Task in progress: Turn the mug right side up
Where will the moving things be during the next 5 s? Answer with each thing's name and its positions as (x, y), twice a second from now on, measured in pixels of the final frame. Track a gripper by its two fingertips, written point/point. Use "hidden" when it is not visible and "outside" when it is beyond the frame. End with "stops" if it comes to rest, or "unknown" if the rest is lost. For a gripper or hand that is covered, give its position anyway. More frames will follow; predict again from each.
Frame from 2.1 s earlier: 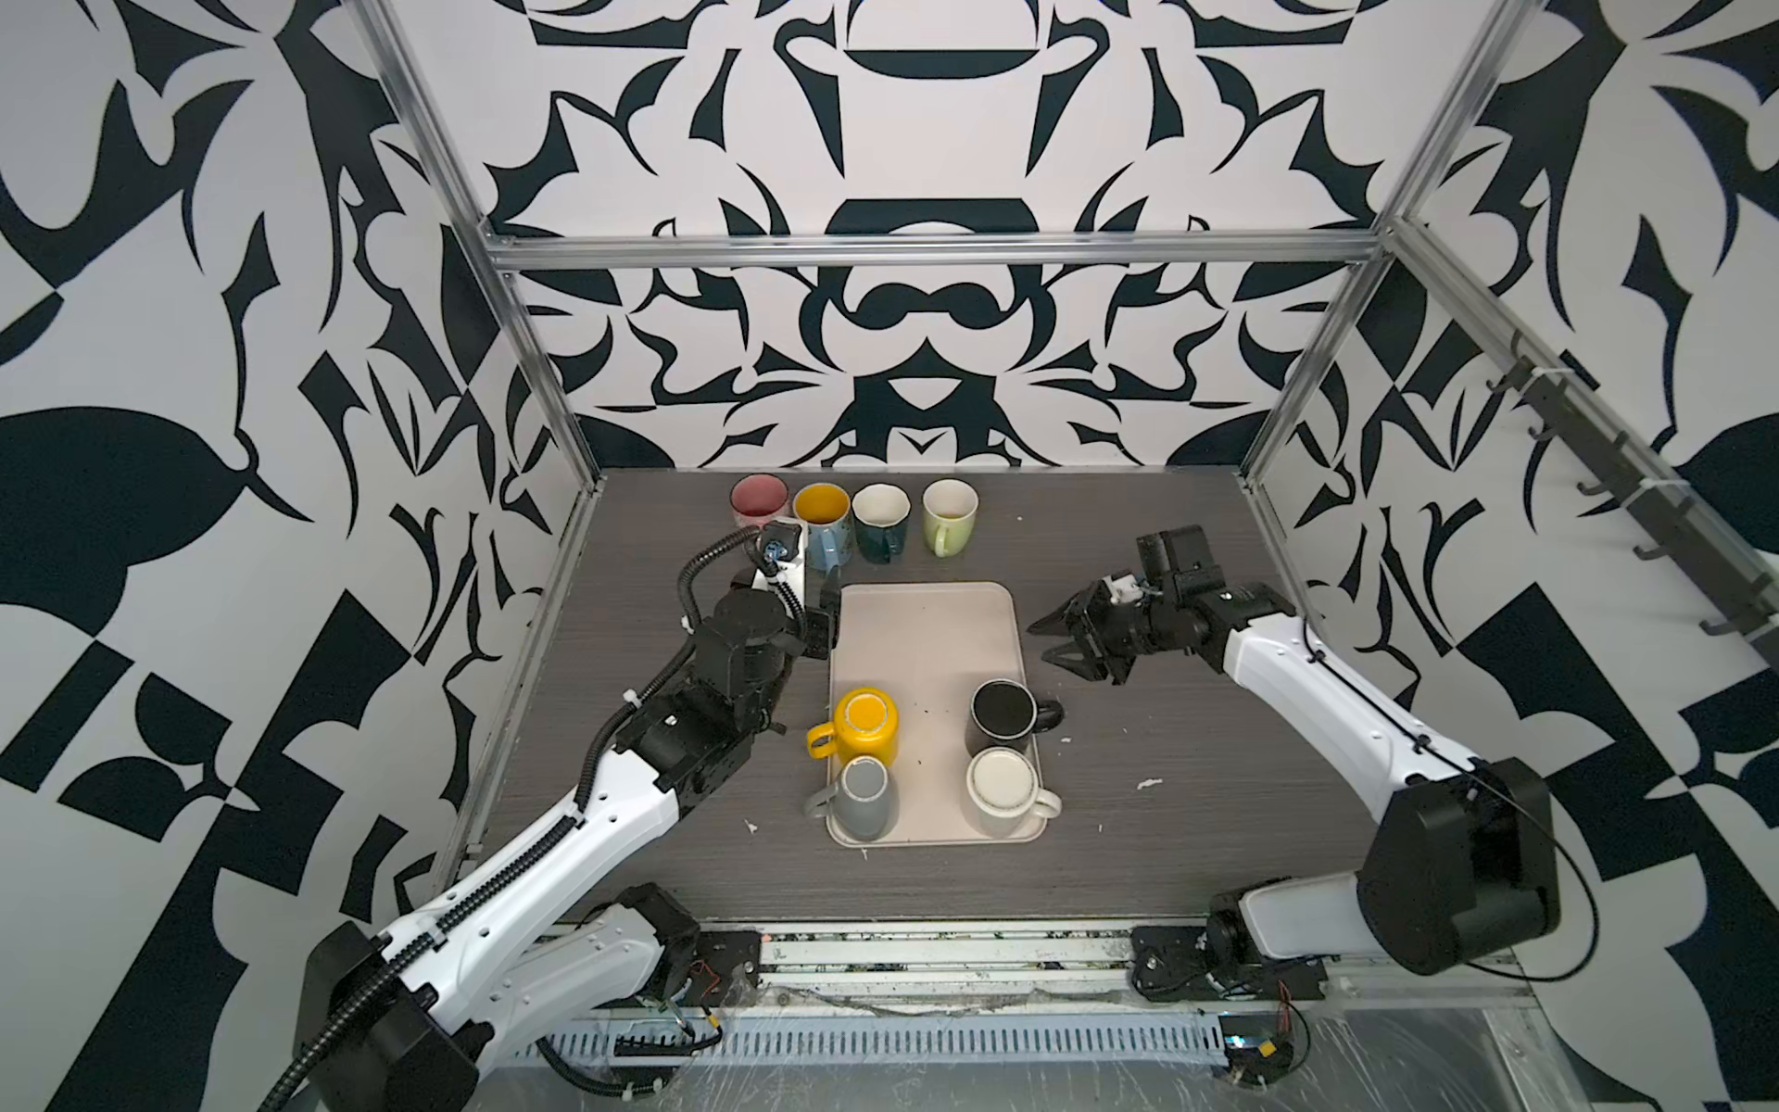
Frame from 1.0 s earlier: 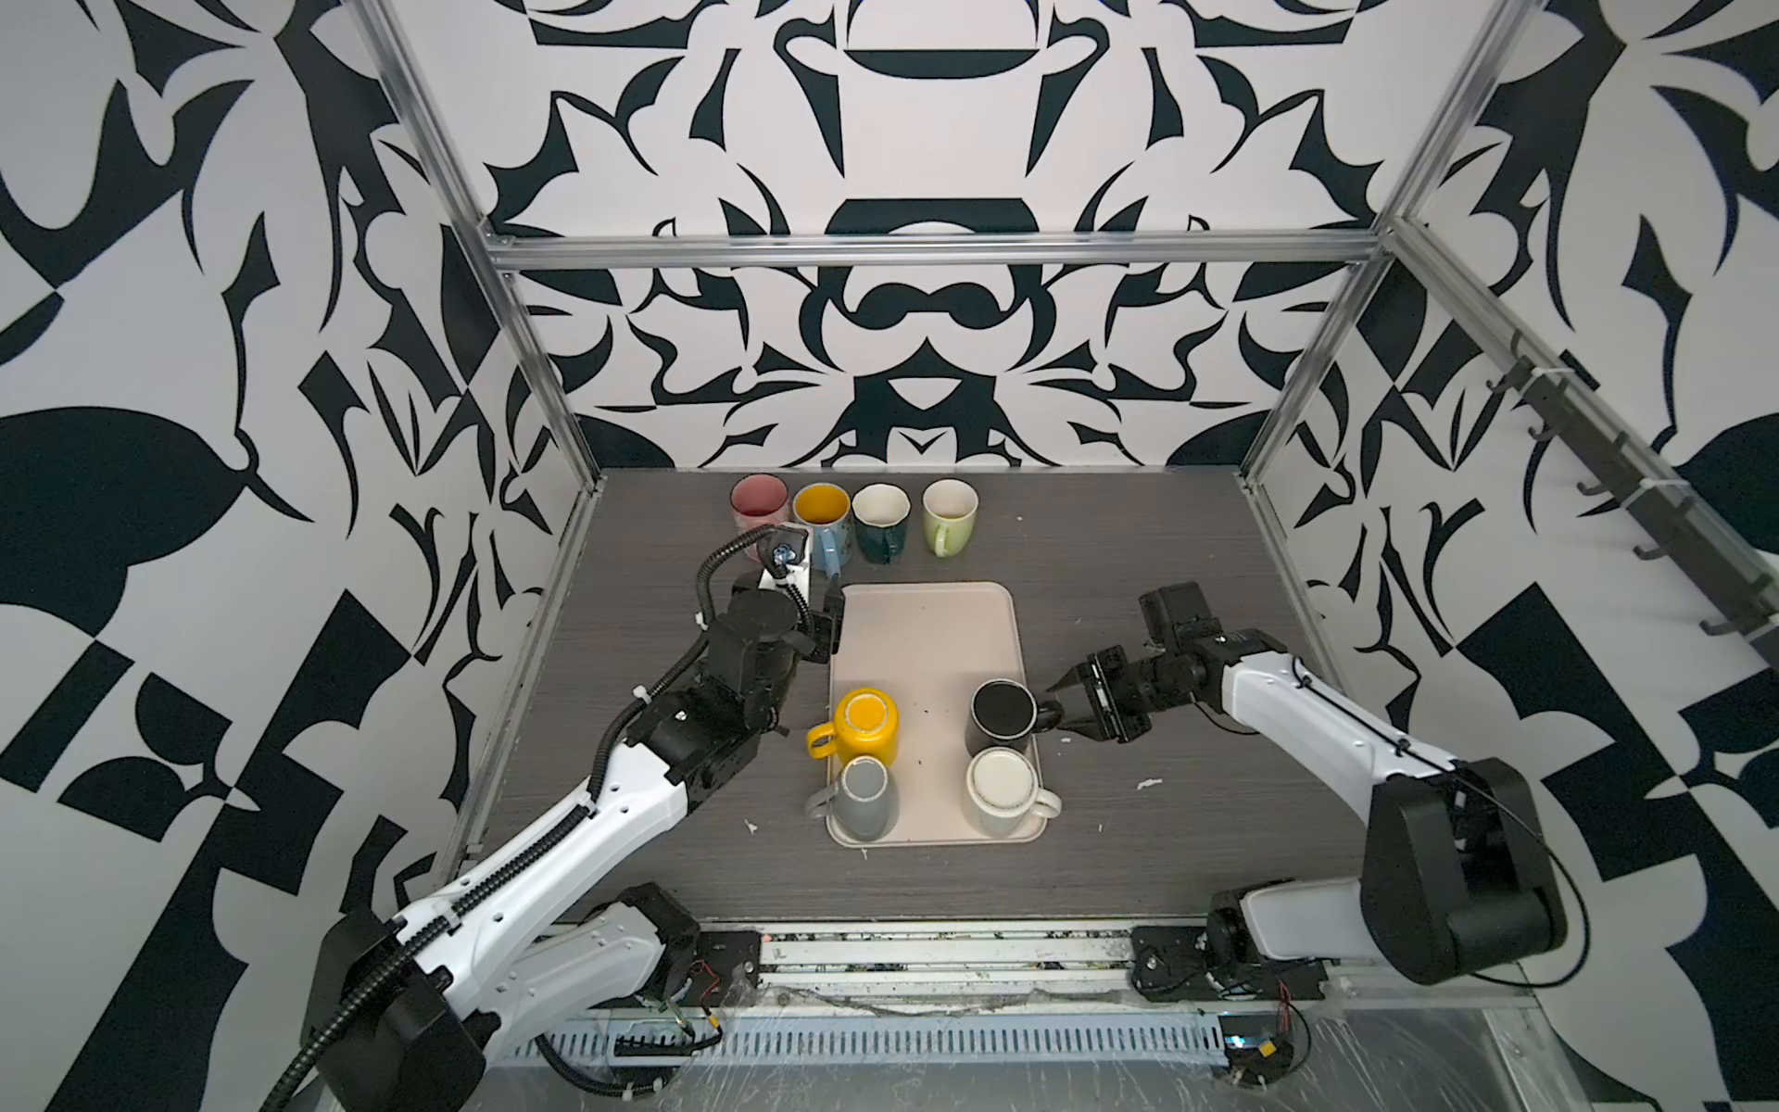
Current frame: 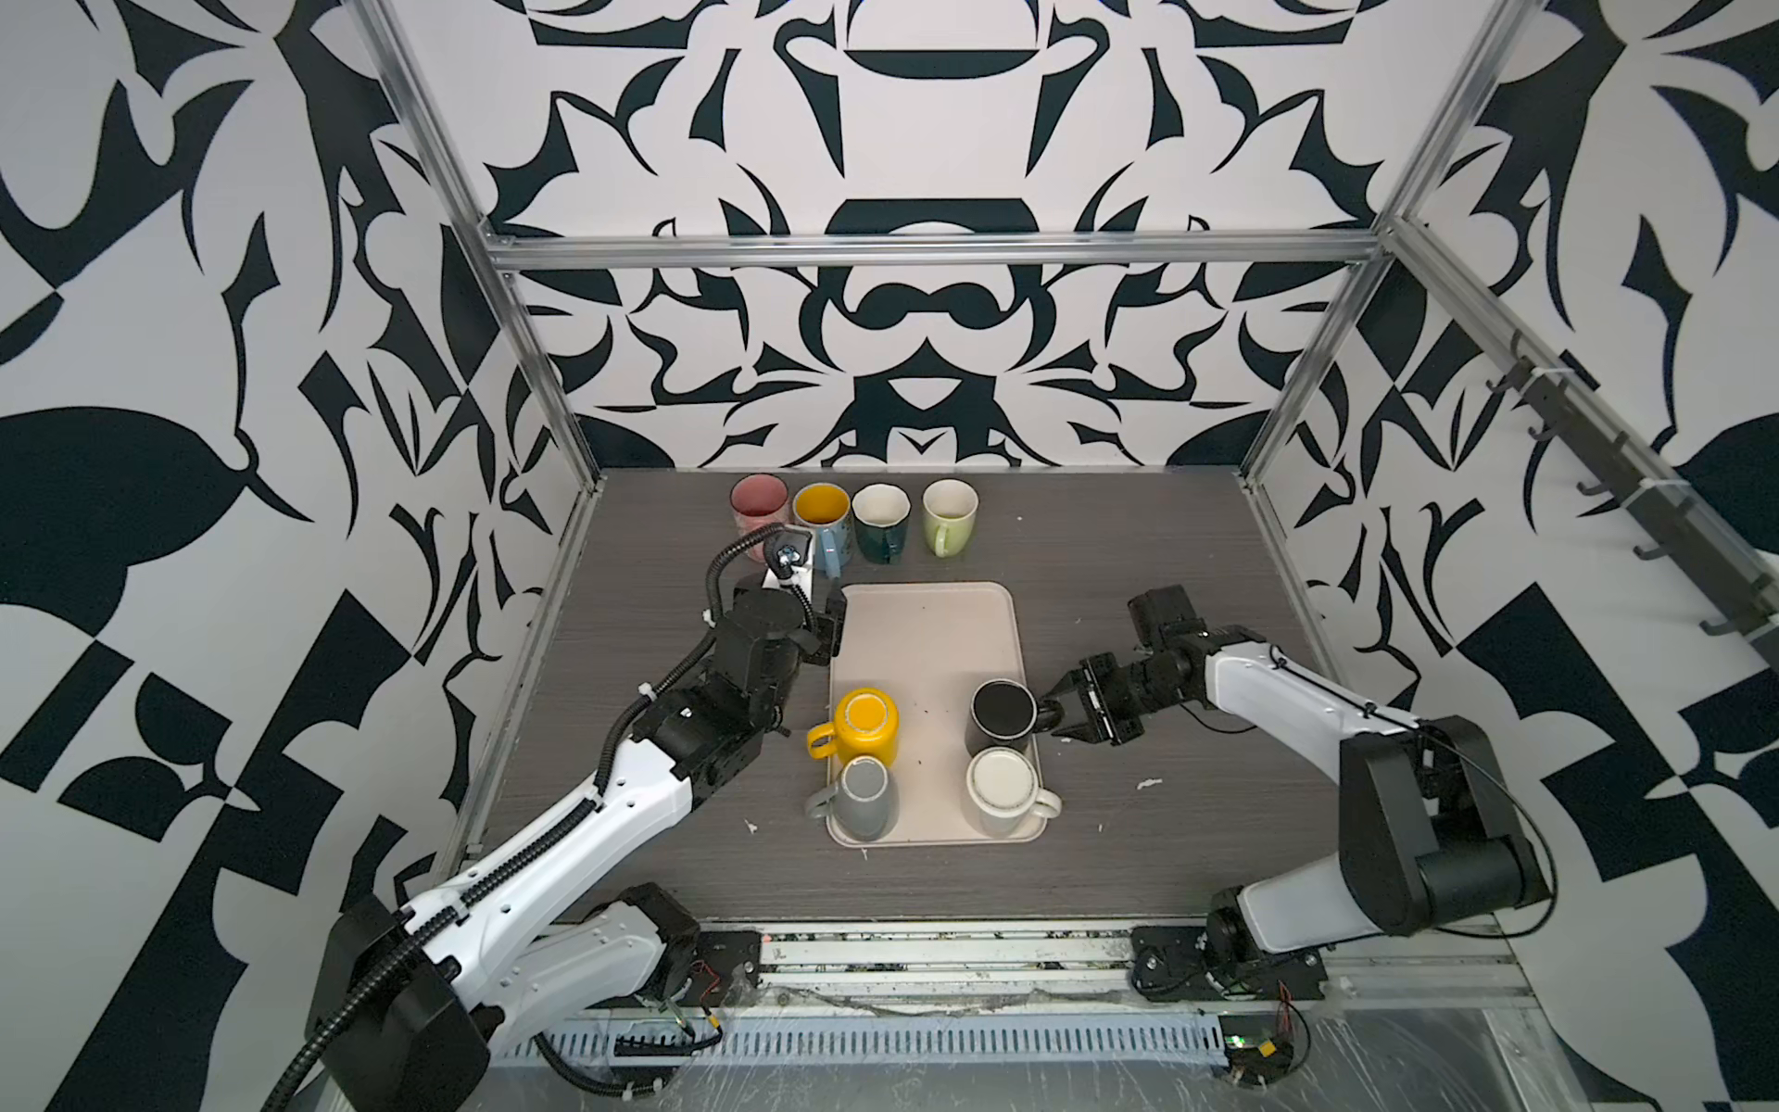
black mug: (1006, 717) (1006, 717) (1006, 717) (1000, 708) (994, 689) (988, 663) (991, 658) (992, 654) (1001, 643) (1007, 600) (1011, 553)
robot's left gripper: (778, 570)/(835, 582) (780, 572)/(837, 584) (780, 572)/(837, 584) (779, 573)/(837, 585) (782, 571)/(840, 584) (798, 556)/(856, 569) (818, 544)/(875, 558) (851, 516)/(901, 531) (862, 477)/(906, 492) (894, 471)/(934, 496) (914, 511)/(947, 536)
robot's right gripper: (1042, 704)/(1054, 735) (1034, 696)/(1045, 725) (1032, 704)/(1037, 716) (1021, 689)/(1024, 696) (1021, 657)/(1023, 664) (1009, 633)/(1013, 638) (997, 623)/(1000, 626) (981, 619)/(985, 619) (976, 620)/(979, 619) (957, 619)/(959, 617) (953, 574)/(955, 572)

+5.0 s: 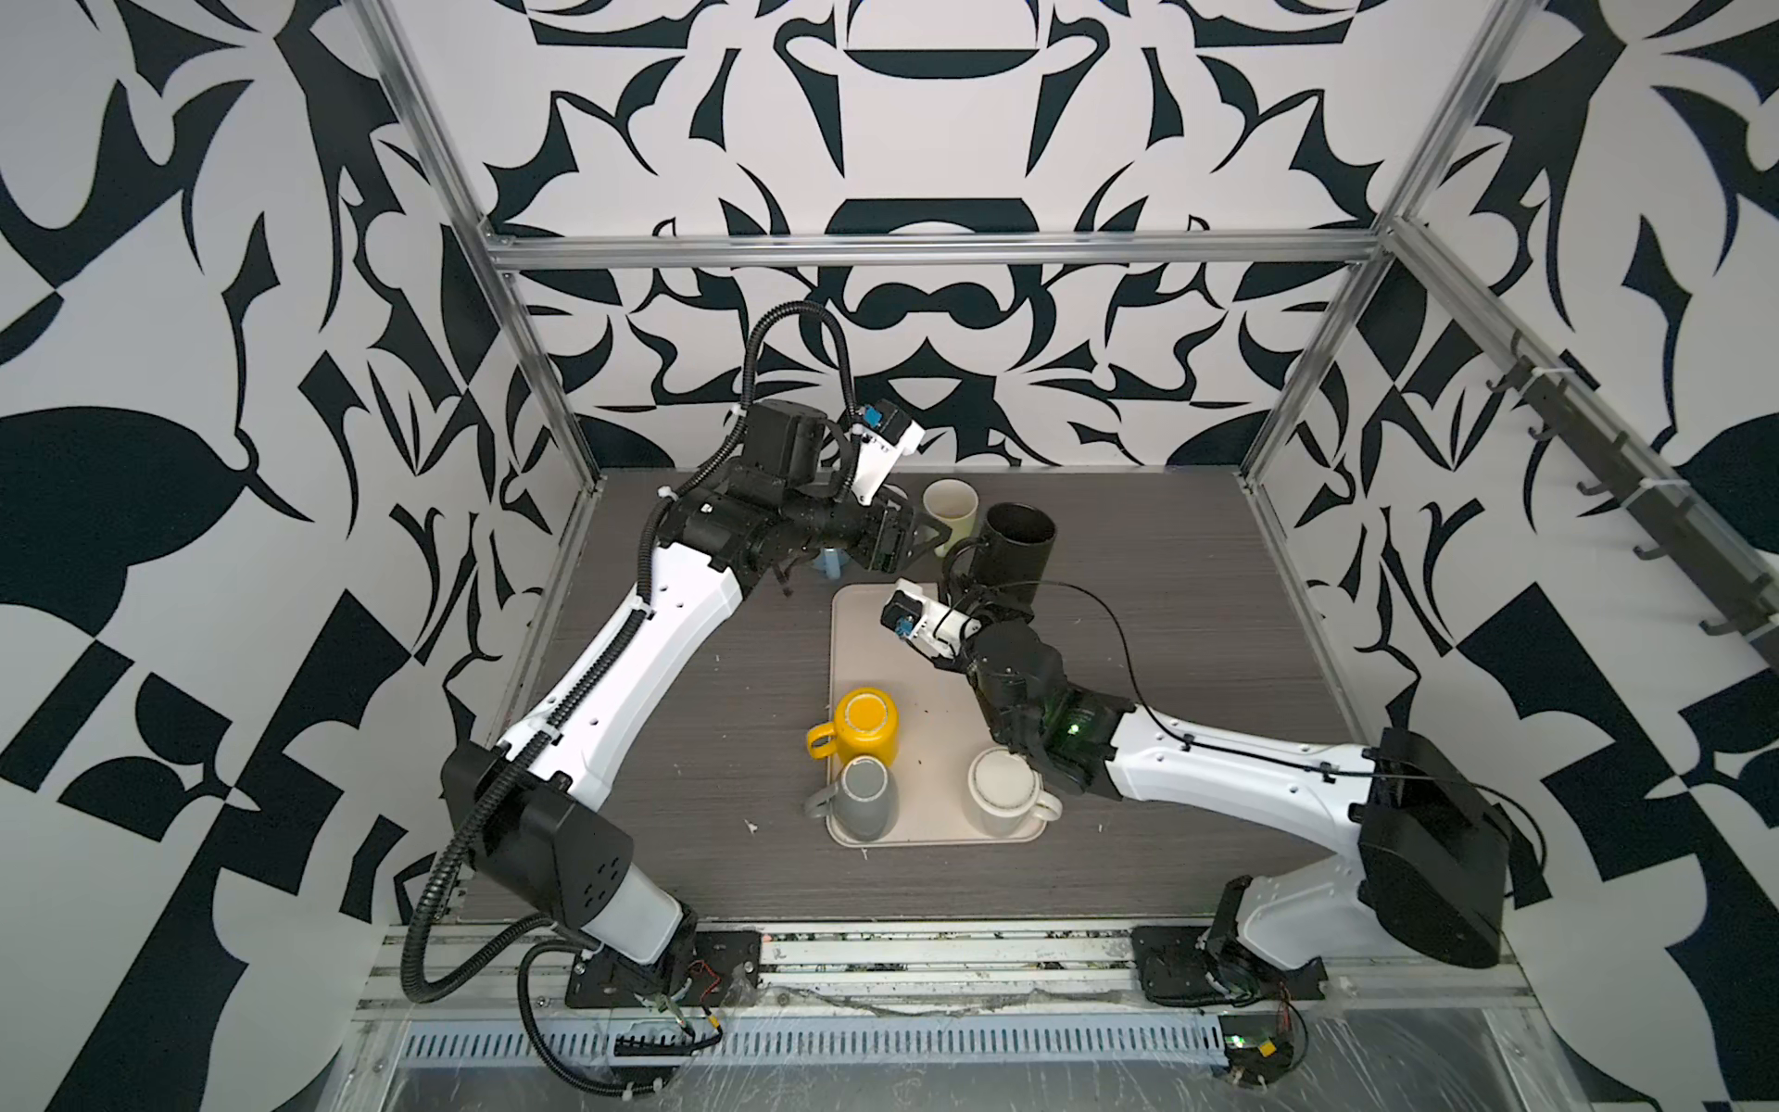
black mug: (1012, 553) (998, 545) (994, 548) (990, 550) (984, 545) (984, 542) (982, 535) (981, 527) (1005, 530) (1030, 534) (1026, 532)
robot's left gripper: (913, 509)/(947, 534) (915, 521)/(948, 542) (927, 533)/(957, 549) (935, 542)/(962, 557) (945, 554)/(960, 563) (950, 548)/(958, 553) (945, 552)/(954, 556) (954, 533)/(964, 537) (1004, 554)/(1014, 558) stops
robot's right gripper: (954, 576)/(955, 573) (941, 567)/(942, 565) (933, 572)/(934, 570) (932, 571)/(933, 570) (931, 572)/(932, 570) (938, 569)/(939, 568) (974, 560)/(1000, 540) (1050, 575)/(1088, 561) (1077, 588)/(1120, 577) (1119, 582)/(1163, 575) (1116, 592)/(1159, 586)

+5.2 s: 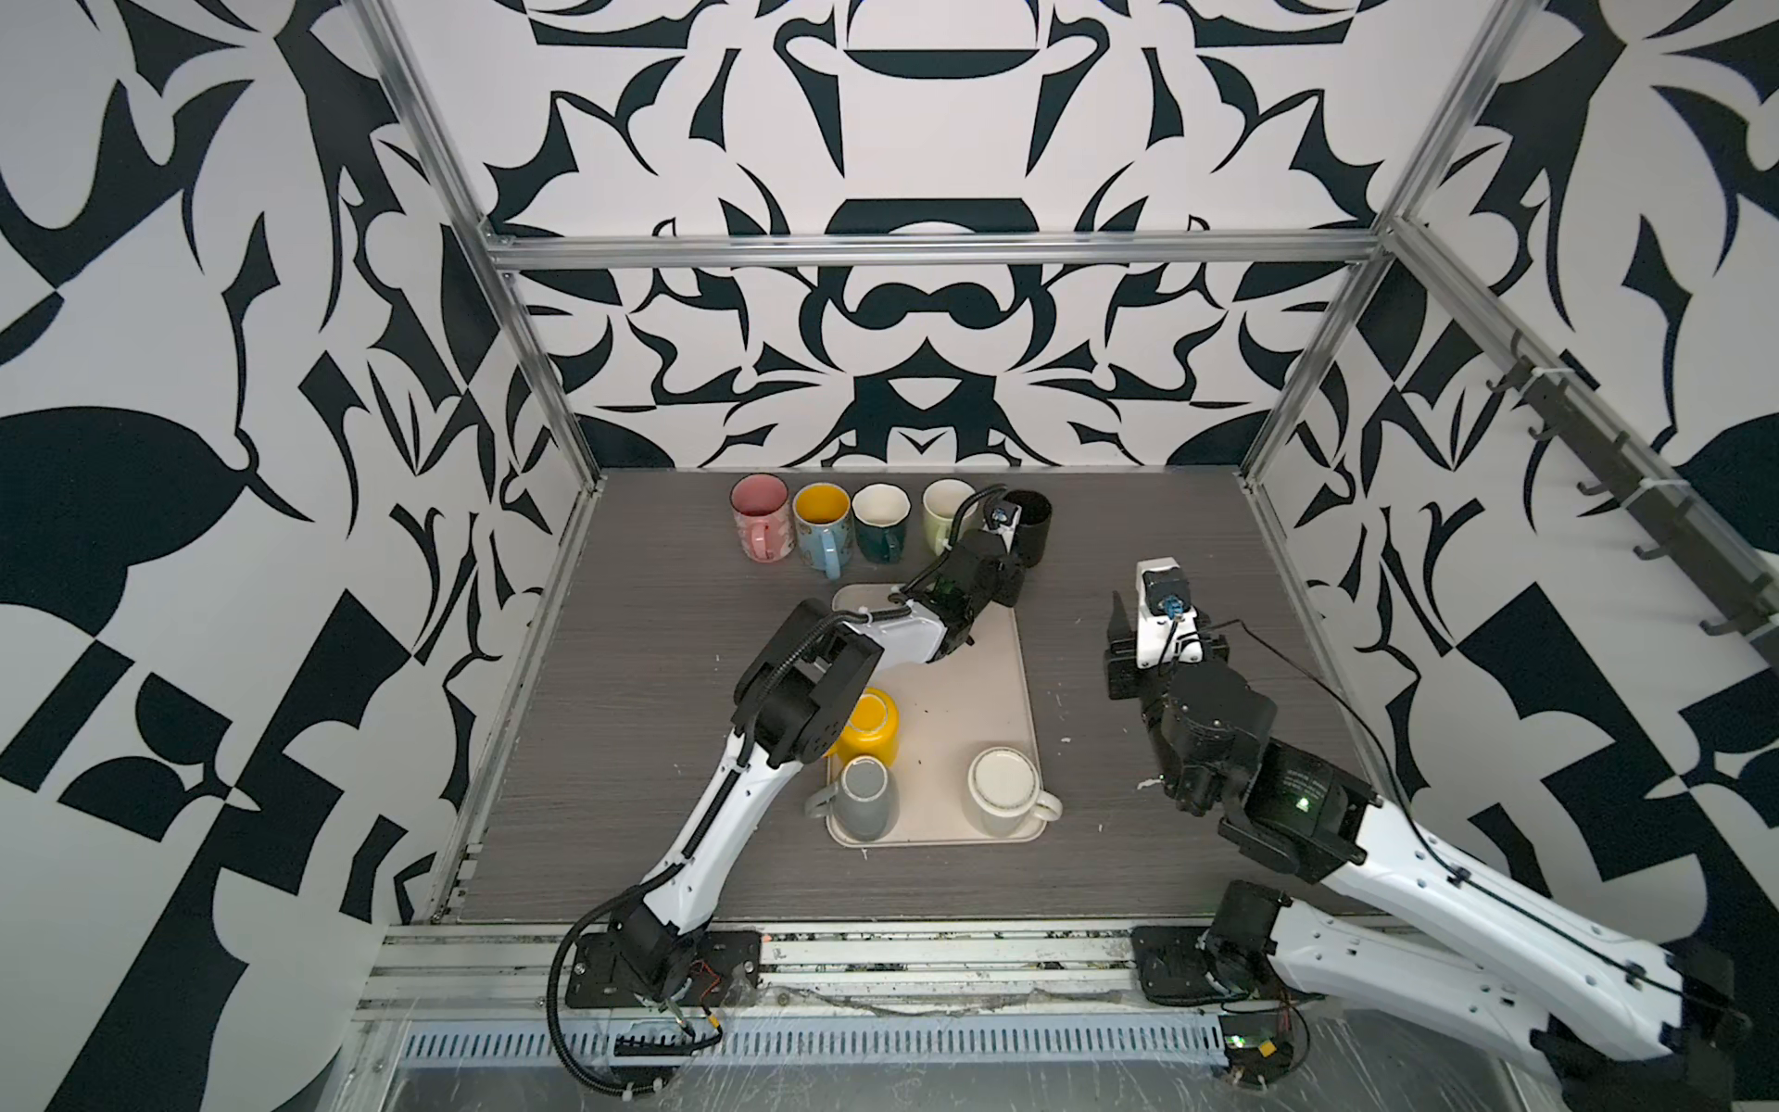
robot's left gripper: (1006, 544)/(1015, 548) (998, 533)/(1023, 543) (988, 530)/(1021, 544) (962, 450)/(1006, 467) (796, 532)/(835, 525) (781, 642)/(797, 609) (784, 743)/(785, 701) (794, 751)/(792, 712) (814, 755)/(815, 718) (832, 744)/(833, 721) (839, 729)/(840, 715)
robot's right gripper: (1117, 593)/(1161, 587) (1119, 596)/(1163, 591) (1112, 597)/(1156, 592) (1039, 604)/(1082, 594) (967, 622)/(1005, 615) (955, 616)/(991, 612) (974, 605)/(1012, 605) stops

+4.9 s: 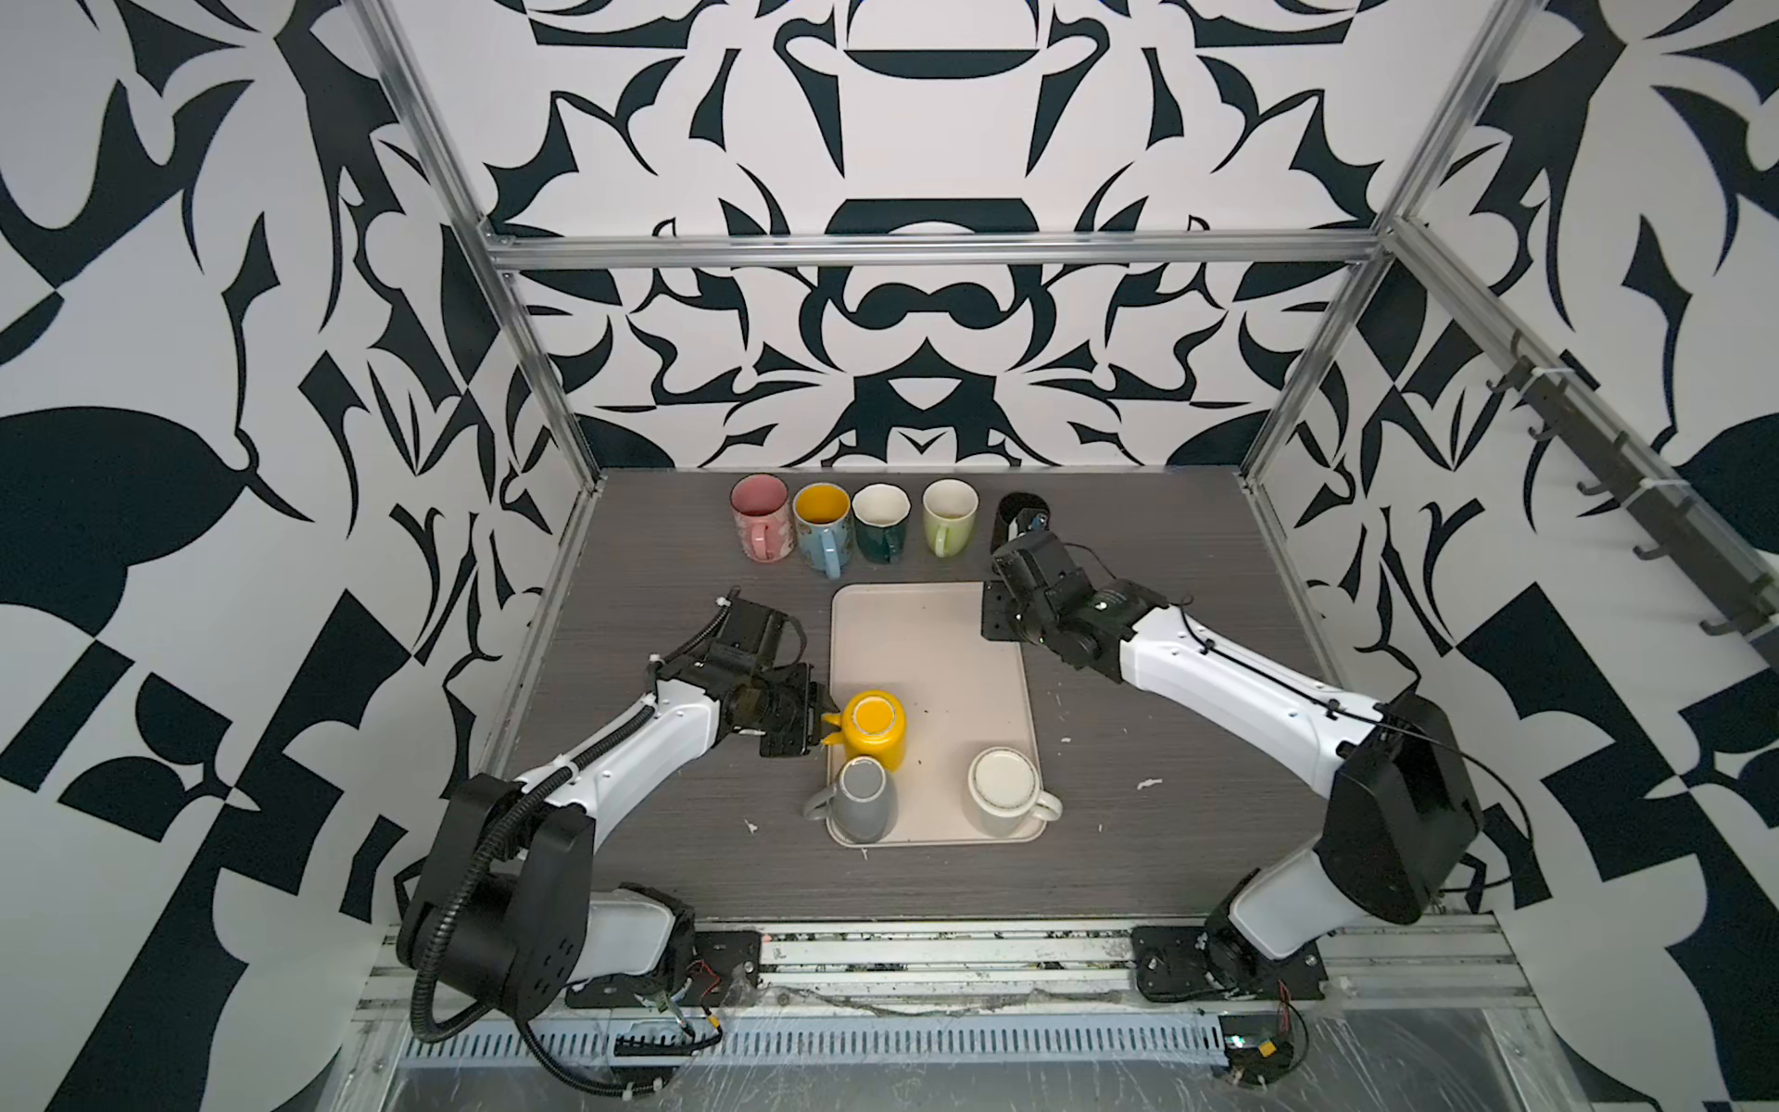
yellow mug: (870, 728) (884, 726) (892, 692) (892, 670) (889, 628) (892, 615) (901, 591) (914, 561) (927, 554) stops
robot's left gripper: (837, 731)/(838, 716) (852, 721)/(853, 708) (859, 683)/(861, 670) (861, 653)/(864, 642) (868, 611)/(877, 606) (895, 618)/(907, 622) (904, 594)/(916, 603) (937, 588)/(943, 596) (951, 576)/(956, 584) (958, 581)/(963, 589) (965, 585)/(969, 592)
robot's right gripper: (985, 603)/(1022, 604) (989, 603)/(1025, 605) (992, 606)/(1028, 608) (996, 609)/(1031, 611) (997, 601)/(1031, 602) (995, 579)/(1030, 579) (992, 543)/(1022, 547) (979, 524)/(1004, 532) (973, 543)/(997, 551) (970, 561)/(992, 569) (966, 569)/(984, 576)

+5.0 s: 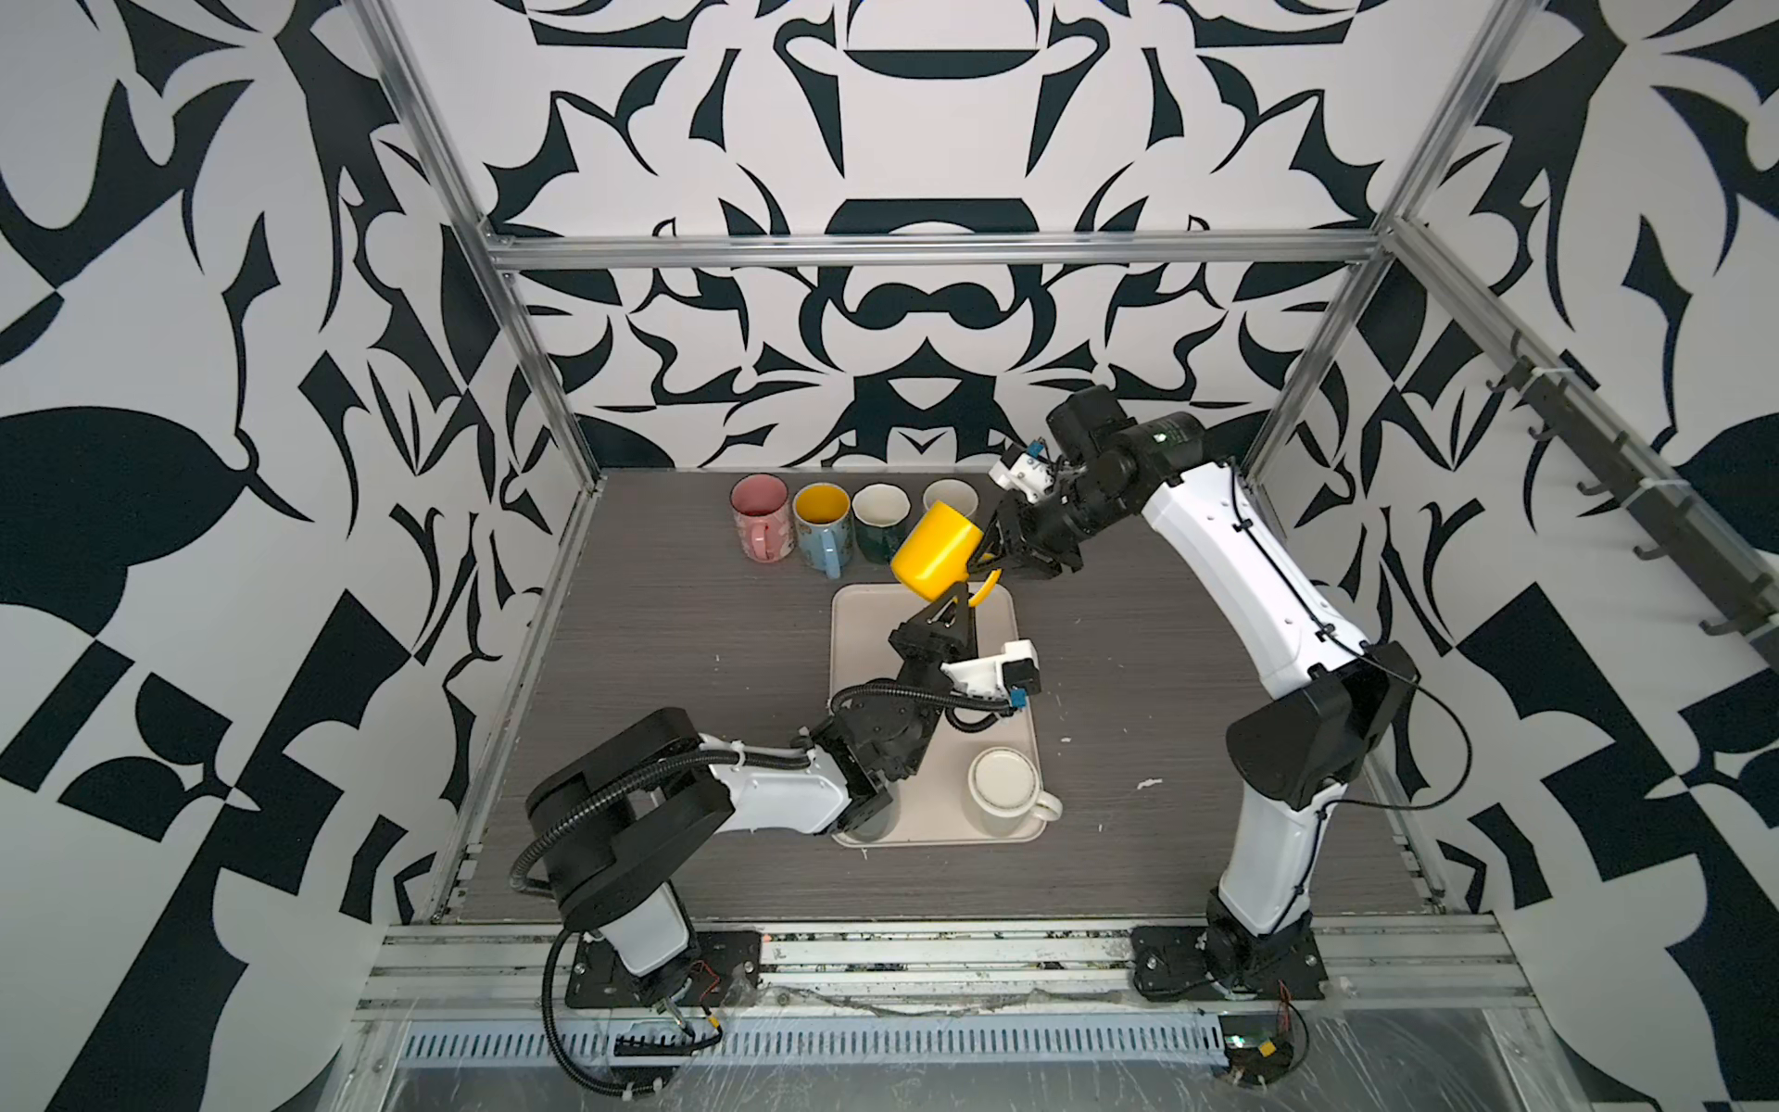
yellow mug: (939, 553) (940, 550) (952, 550) (975, 545) (1044, 523) (1091, 543) (1098, 538) (1083, 541) stops
robot's left gripper: (965, 585)/(969, 592) (961, 581)/(966, 589) (965, 570)/(977, 589) (966, 565)/(984, 592) (951, 554)/(976, 581) (845, 476)/(898, 498) (782, 500)/(832, 500) (783, 516)/(824, 504) stops
robot's right gripper: (966, 568)/(984, 576) (972, 576)/(978, 578) (982, 577)/(987, 579) (1002, 564)/(1007, 567) (1061, 526)/(1066, 530) (1106, 571)/(1112, 573) (1104, 560)/(1110, 560) (1090, 560)/(1097, 560) (1091, 556)/(1097, 557) (1083, 549)/(1090, 549) (1076, 547)/(1107, 551)

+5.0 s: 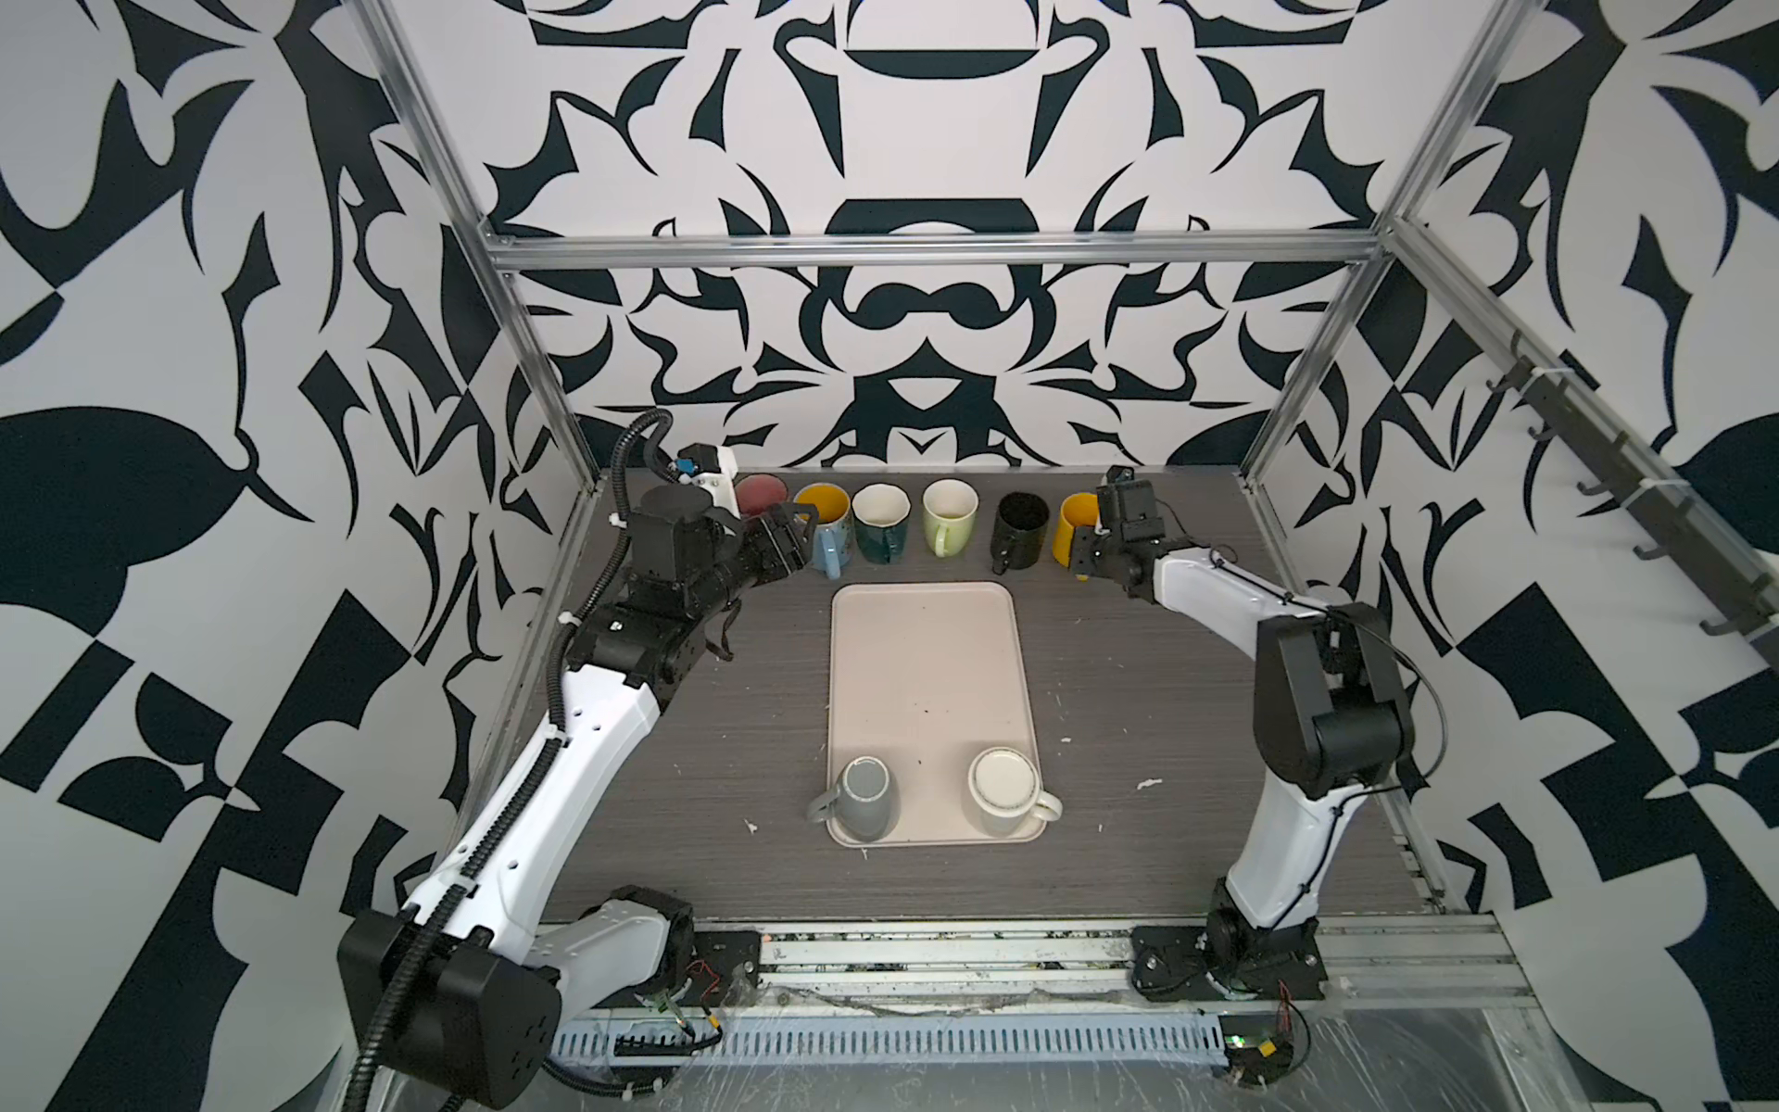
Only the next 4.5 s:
grey mug: (862, 798) (862, 798) (862, 798) (862, 798) (864, 797) (868, 796) (874, 797) (881, 800) (891, 778) (869, 744)
robot's left gripper: (771, 524)/(814, 510) (766, 656)/(788, 615) (777, 788)/(776, 732) (806, 815)/(811, 762) (828, 815)/(834, 770) (833, 813)/(837, 780) (837, 815)/(841, 786) (844, 804)/(845, 793) (860, 777)/(861, 766) (831, 732)/(832, 721)

